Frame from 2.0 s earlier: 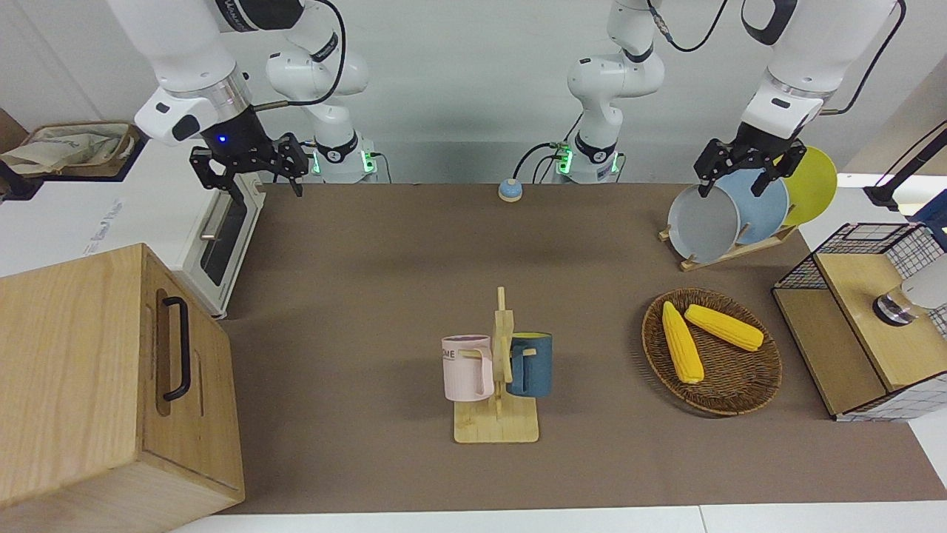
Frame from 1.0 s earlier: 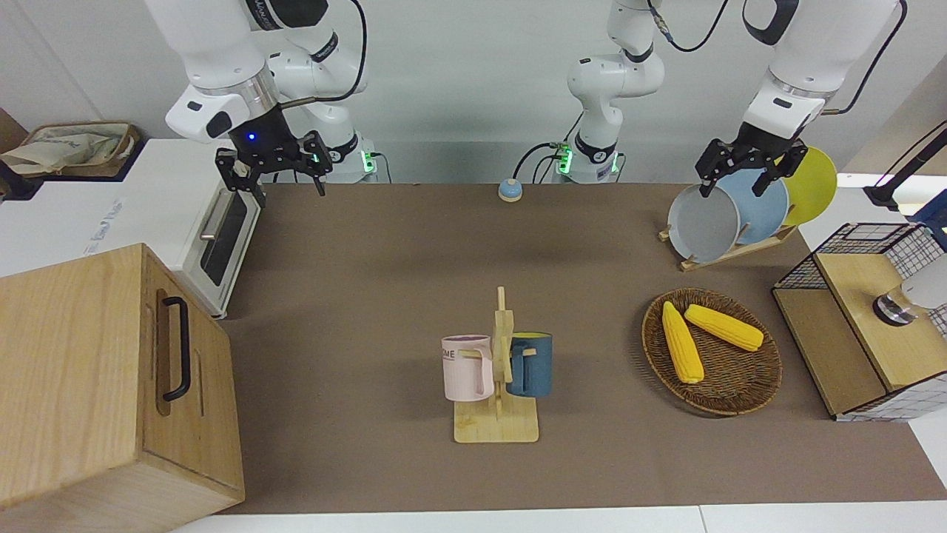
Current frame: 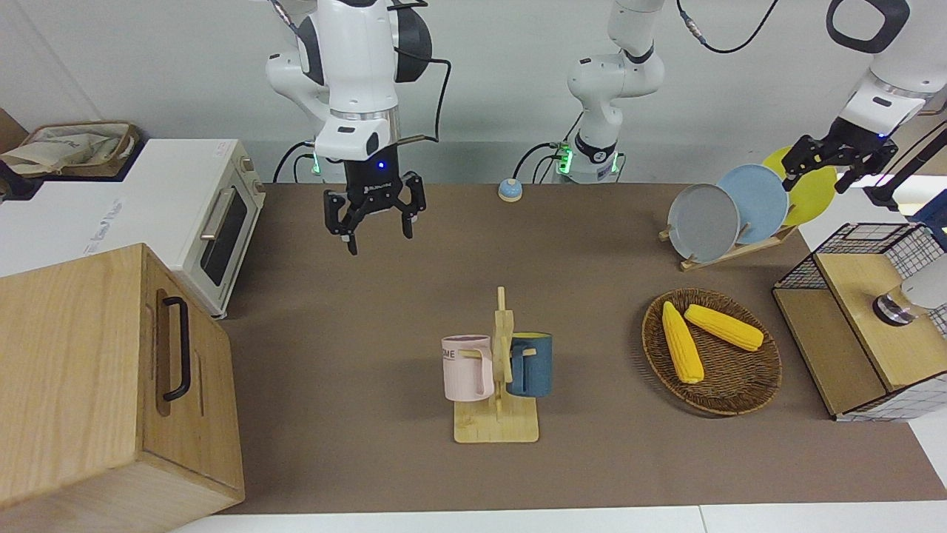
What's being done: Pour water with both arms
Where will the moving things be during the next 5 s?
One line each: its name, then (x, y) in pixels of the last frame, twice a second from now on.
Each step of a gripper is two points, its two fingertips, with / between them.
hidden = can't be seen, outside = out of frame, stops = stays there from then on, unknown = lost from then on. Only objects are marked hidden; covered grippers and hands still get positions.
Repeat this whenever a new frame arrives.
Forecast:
left gripper: (354, 253)/(410, 237) (377, 287)/(429, 268) (396, 313)/(442, 292) (412, 327)/(452, 305) (417, 339)/(453, 318) (423, 351)/(454, 331) (427, 360)/(453, 339) (433, 362)/(453, 341) (440, 364)/(456, 344) (447, 363)/(456, 348) (449, 363)/(455, 349)
right gripper: (786, 190)/(839, 191) (822, 190)/(875, 198) (856, 195)/(898, 206) (880, 212)/(922, 220) (893, 235)/(926, 231) (905, 258)/(931, 242) (911, 276)/(932, 253) (906, 285)/(924, 262) (902, 291)/(920, 269) stops

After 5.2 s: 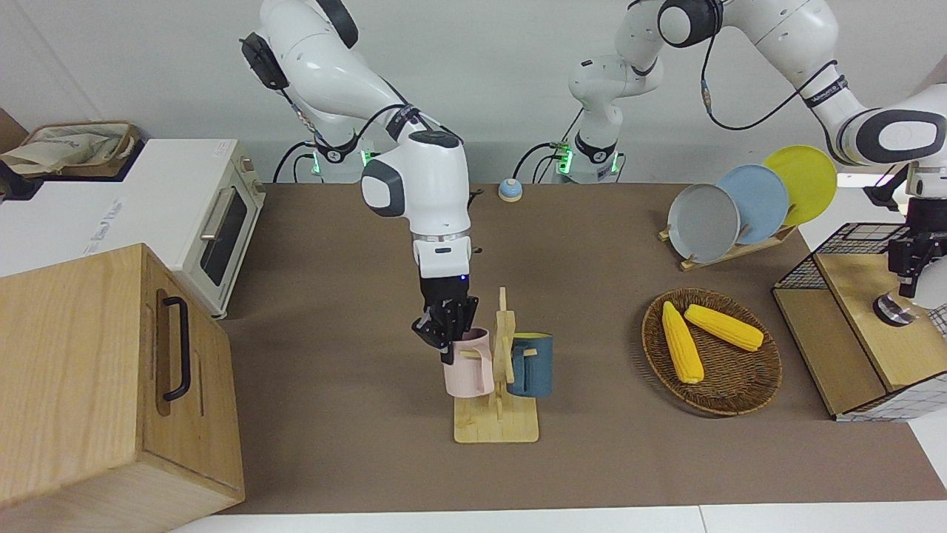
pink mug: (468, 363) (466, 360) (464, 358) (463, 357) (461, 356) (455, 355) (444, 351) (424, 345) (382, 339) (361, 321) (389, 288)
white bottle with metal cap: (923, 289) (923, 289) (923, 289) (926, 288) (930, 287) (933, 285) (934, 282) (936, 275) (938, 265) (941, 239) (933, 214)
left gripper: (448, 363)/(454, 349) (447, 362)/(453, 349) (446, 362)/(452, 348) (445, 360)/(451, 347) (443, 360)/(449, 346) (437, 359)/(443, 345) (427, 354)/(433, 341) (406, 347)/(412, 334) (363, 341)/(370, 329) (340, 324)/(348, 313) (363, 291)/(372, 283)
right gripper: (906, 296)/(916, 275) (906, 296)/(916, 275) (906, 296)/(916, 275) (910, 295)/(919, 275) (916, 294)/(925, 273) (921, 293)/(930, 272) (923, 289)/(932, 269) (926, 282)/(935, 261) (931, 269)/(940, 250) (940, 238)/(945, 220) (926, 219)/(934, 201)

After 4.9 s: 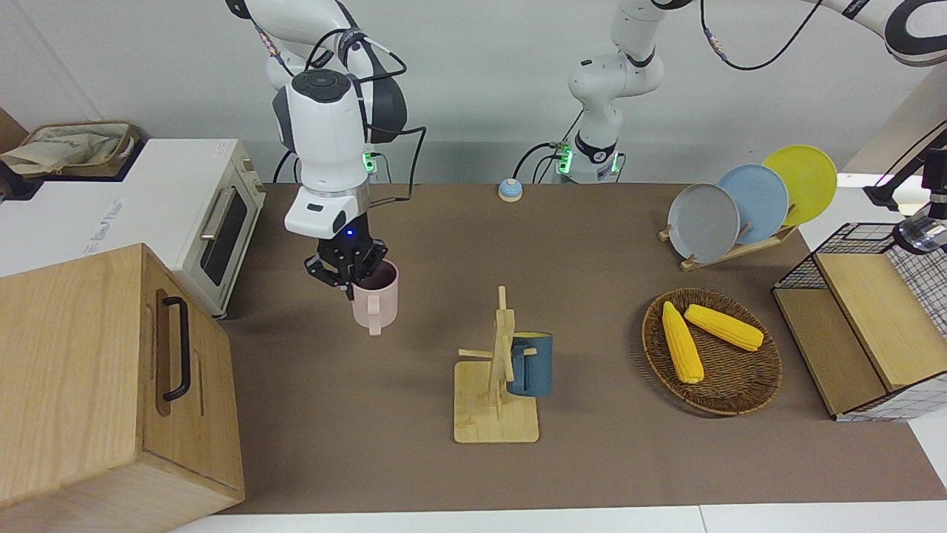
pink mug: (376, 295) (425, 269) (468, 247) (510, 242) (545, 258) (563, 270) (569, 272) (574, 274) stops
white bottle with metal cap: (940, 218) (915, 204) (879, 195) (797, 202) (756, 199) (731, 200) (722, 201) (713, 201) (705, 202) (697, 203) (680, 203)
left gripper: (351, 299)/(360, 290) (397, 270)/(407, 264) (442, 249)/(453, 243) (486, 245)/(497, 240) (522, 262)/(533, 257) (540, 273)/(553, 267) (540, 275)/(564, 268) (540, 277)/(575, 270) (538, 275)/(583, 268) (532, 267)/(583, 262) (490, 271)/(538, 265)
right gripper: (937, 219)/(944, 201) (894, 218)/(905, 200) (836, 216)/(858, 200) (762, 218)/(789, 204) (724, 214)/(752, 203) (701, 213)/(731, 203) (693, 214)/(723, 204) (684, 214)/(715, 205) (677, 215)/(708, 206) (671, 216)/(702, 207) (653, 216)/(687, 209)

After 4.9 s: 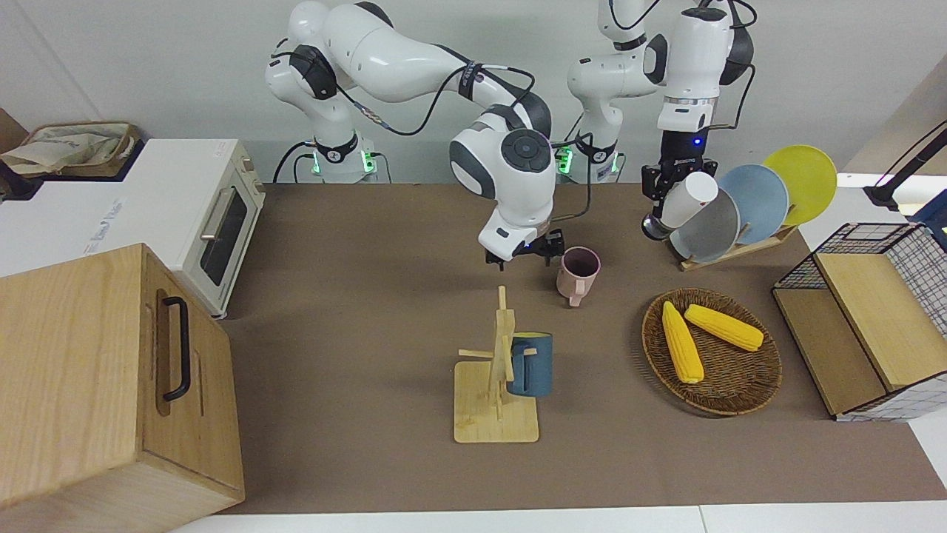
white bottle with metal cap: (682, 203) (664, 201) (641, 199) (616, 197) (601, 198) (597, 207) (592, 214) (588, 220) stops
left gripper: (502, 269)/(549, 265) (413, 278)/(464, 265) (336, 270)/(392, 261) (272, 254)/(330, 251) (225, 243)/(286, 240) (215, 223)/(276, 225) (222, 217)/(284, 217) (230, 212)/(292, 211) stops
right gripper: (656, 216)/(690, 209) (639, 213)/(673, 207) (617, 209)/(651, 205) (595, 205)/(629, 203) (582, 204)/(617, 204) (576, 211)/(613, 211) (571, 216)/(610, 217) stops

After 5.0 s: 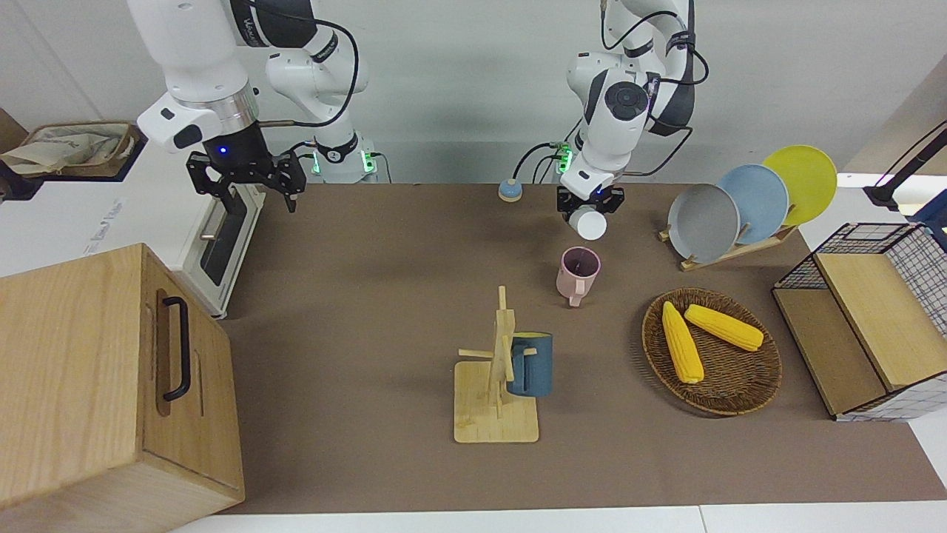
white bottle with metal cap: (587, 224) (589, 221) (589, 221) (591, 220) (592, 218) (595, 213) (623, 213) (653, 212) (724, 199) (829, 176) (907, 192)
right gripper: (567, 221)/(607, 222) (568, 219)/(608, 221) (569, 219)/(609, 220) (570, 219)/(610, 219) (571, 217)/(611, 217) (573, 215)/(613, 215) (601, 218)/(638, 216) (631, 222)/(665, 217) (697, 215)/(726, 205) (794, 198)/(817, 182) (874, 213)/(891, 195)

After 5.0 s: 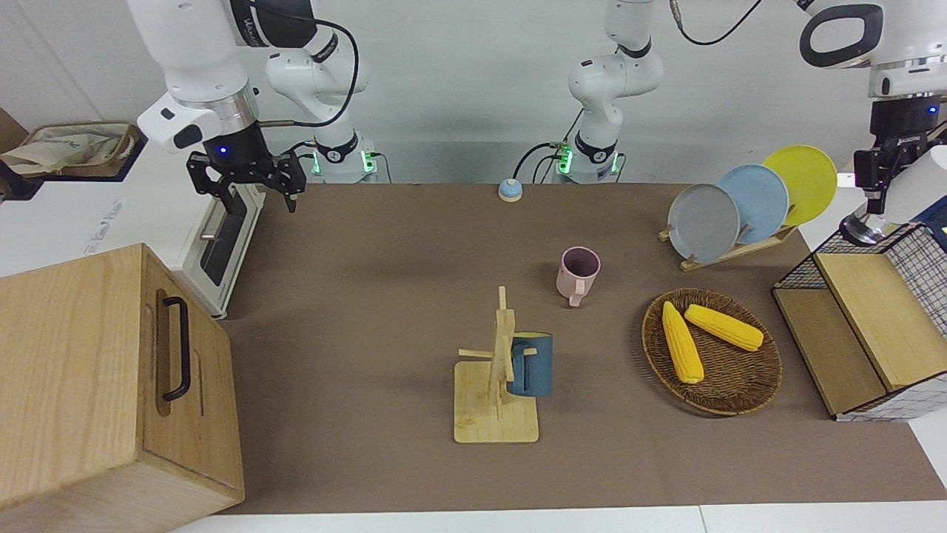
white bottle with metal cap: (907, 192) (937, 226) (938, 258) (931, 270) (925, 278) stops
right gripper: (874, 213)/(891, 195) (915, 234)/(927, 215) (923, 262)/(934, 243) (916, 276)/(926, 256) (910, 285)/(922, 264) (907, 286)/(921, 265) (903, 280)/(924, 262) (898, 263)/(932, 253) (882, 245)/(927, 241) (838, 223)/(884, 220) (794, 202)/(841, 198)

